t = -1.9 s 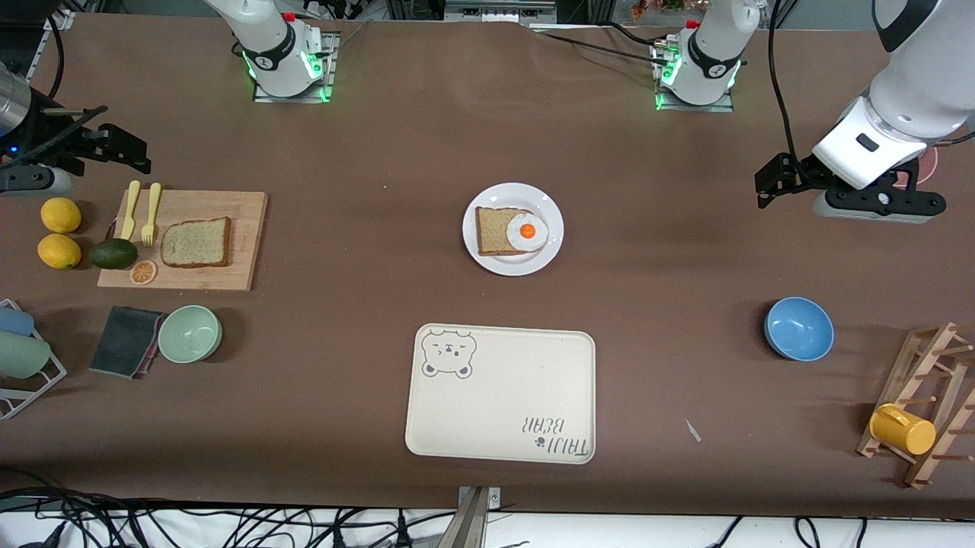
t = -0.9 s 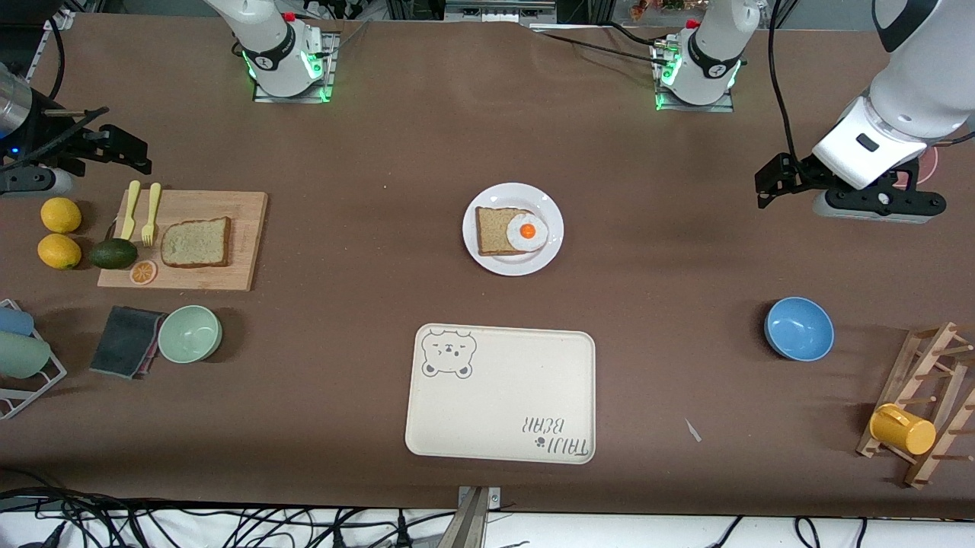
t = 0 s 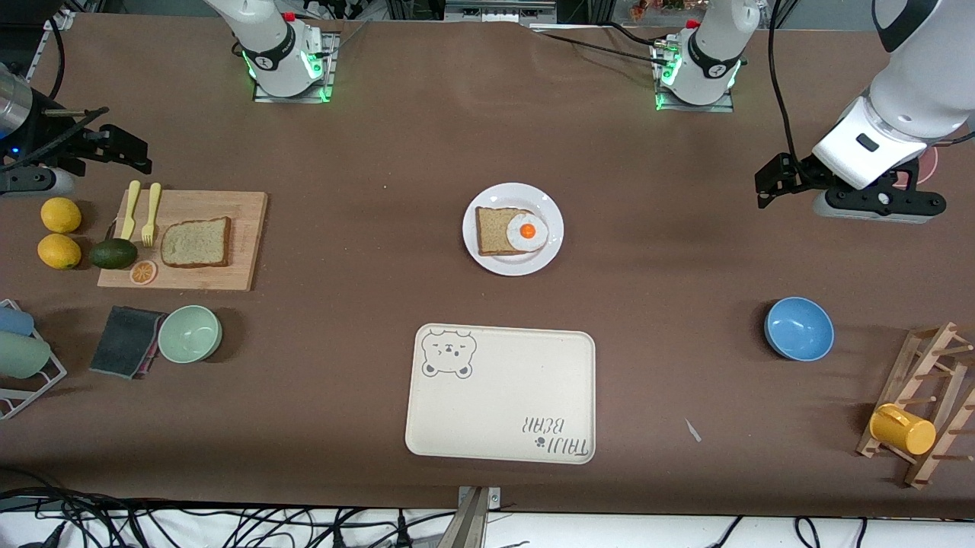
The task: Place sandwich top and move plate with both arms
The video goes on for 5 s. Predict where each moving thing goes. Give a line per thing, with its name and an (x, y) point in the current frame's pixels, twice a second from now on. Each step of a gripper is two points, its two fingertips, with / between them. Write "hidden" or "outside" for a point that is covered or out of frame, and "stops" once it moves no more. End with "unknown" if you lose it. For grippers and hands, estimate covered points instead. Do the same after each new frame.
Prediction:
robot's right gripper: (86, 170)/(147, 169) (87, 170)/(147, 169) (87, 170)/(147, 169) (103, 186)/(163, 184) (152, 216)/(208, 213) (181, 233)/(231, 234) (191, 233)/(237, 234) (199, 237)/(240, 238) (201, 239)/(236, 240) (207, 239)/(234, 240) (211, 240)/(231, 240)

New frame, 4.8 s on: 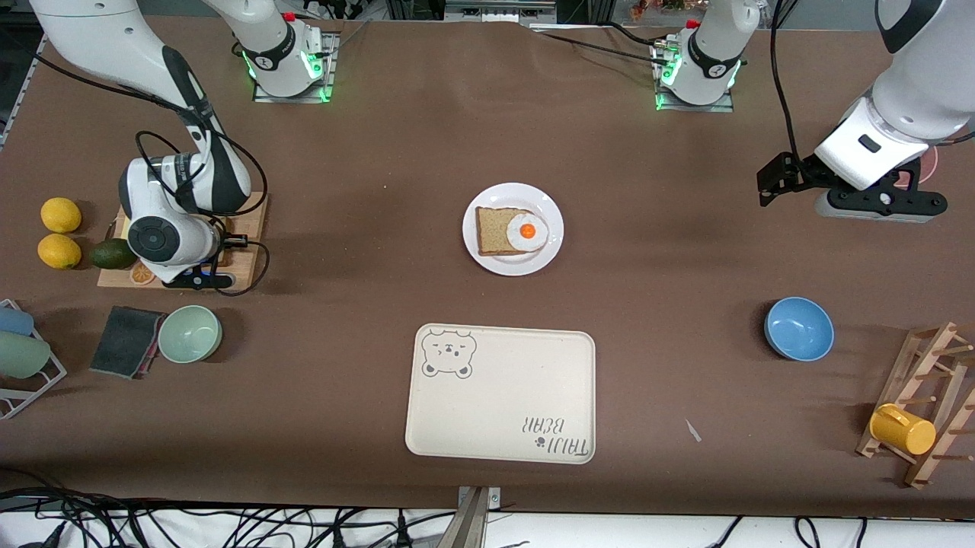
top bread slice: hidden hidden hidden hidden hidden hidden (363, 205) (389, 208) (433, 213) (476, 218) (497, 220)
robot's left gripper: (763, 200)/(823, 205) (763, 200)/(823, 205) (758, 200)/(818, 205) (748, 206)/(806, 212) stops
robot's right gripper: (208, 239)/(234, 240) (215, 240)/(224, 240) (218, 240)/(221, 240) (207, 236)/(210, 236) (214, 226)/(217, 226) (267, 213)/(269, 213) (355, 195)/(358, 195) (438, 192)/(441, 191) (478, 196)/(481, 196) (506, 196)/(508, 196) (521, 199)/(523, 199)

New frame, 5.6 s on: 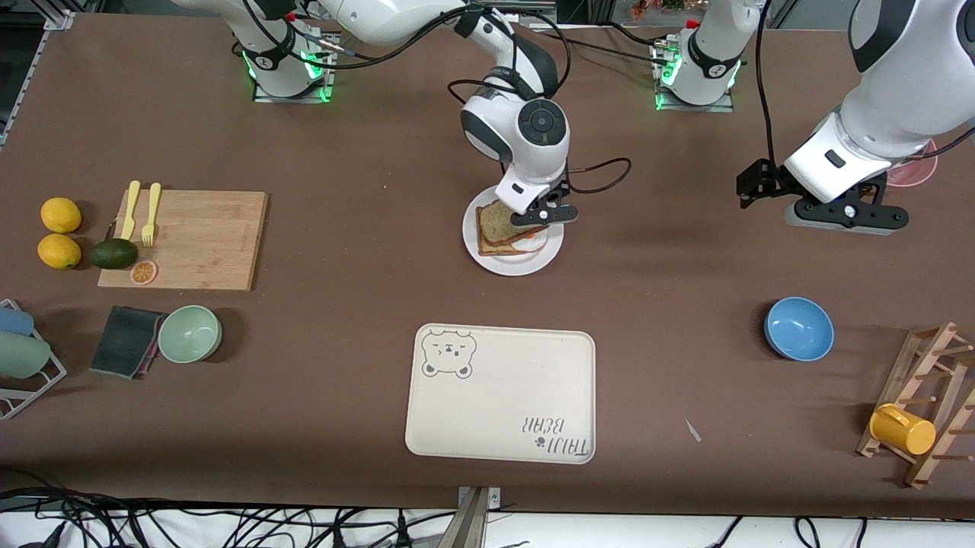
robot's left gripper: (744, 202)/(803, 209) (744, 202)/(803, 209) (744, 202)/(803, 209) (744, 202)/(803, 209) (744, 202)/(803, 209) (744, 202)/(803, 209) (744, 199)/(802, 205) (743, 196)/(801, 203) (728, 188)/(786, 196) (706, 185)/(762, 196) (610, 166)/(655, 185)
robot's right gripper: (534, 206)/(536, 206) (535, 208)/(549, 207) (516, 213)/(556, 209) (479, 216)/(521, 210) (418, 220)/(464, 214) (305, 210)/(356, 209) (179, 197)/(232, 197) (104, 150)/(163, 154) (103, 151)/(160, 151) (105, 157)/(162, 158) (106, 159)/(163, 159)

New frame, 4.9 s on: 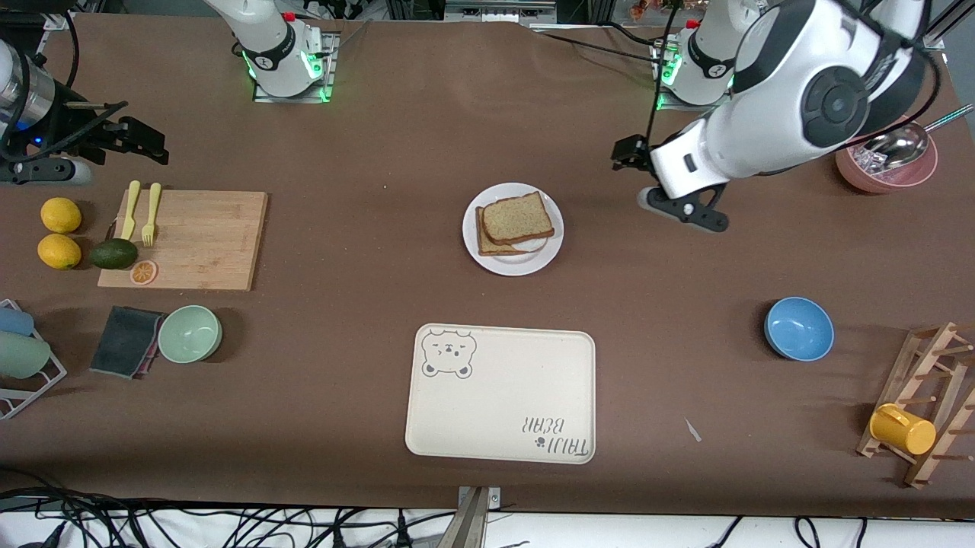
top bread slice: (516, 218) (516, 218) (516, 218) (516, 218) (516, 218) (516, 218) (522, 226) (518, 258) (510, 304) (503, 352) (497, 375)
white plate: (513, 228) (513, 228) (513, 228) (513, 228) (513, 228) (513, 228) (518, 236) (515, 270) (509, 316) (502, 363) (497, 386)
bottom bread slice: (506, 231) (506, 231) (506, 231) (506, 231) (506, 231) (505, 230) (510, 238) (506, 273) (499, 321) (493, 370) (488, 393)
fried egg: (527, 231) (527, 231) (527, 231) (527, 231) (527, 231) (527, 231) (532, 238) (530, 270) (522, 314) (515, 359) hidden
robot's left gripper: (622, 164)/(669, 183) (568, 197)/(604, 214) (555, 234)/(582, 253) (552, 247)/(566, 259) (545, 250)/(553, 259) (542, 253)/(543, 254) (547, 255)/(548, 256) (553, 288)/(554, 289) (549, 336)/(550, 336) (545, 370)/(546, 370) (544, 389)/(545, 389)

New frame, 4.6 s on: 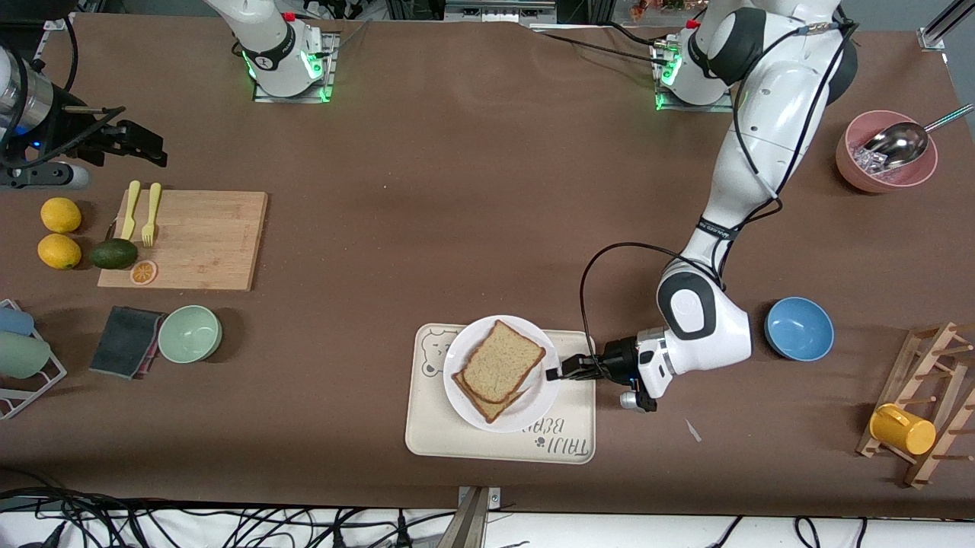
robot's left gripper: (547, 375)/(548, 375) (540, 388)/(541, 389) (535, 384)/(537, 385) (529, 381)/(544, 387) (550, 387)/(573, 401) (580, 376)/(609, 398) (618, 337)/(658, 356) (674, 278)/(729, 290) (731, 219)/(791, 227) (757, 212)/(814, 214) (761, 192)/(820, 195)

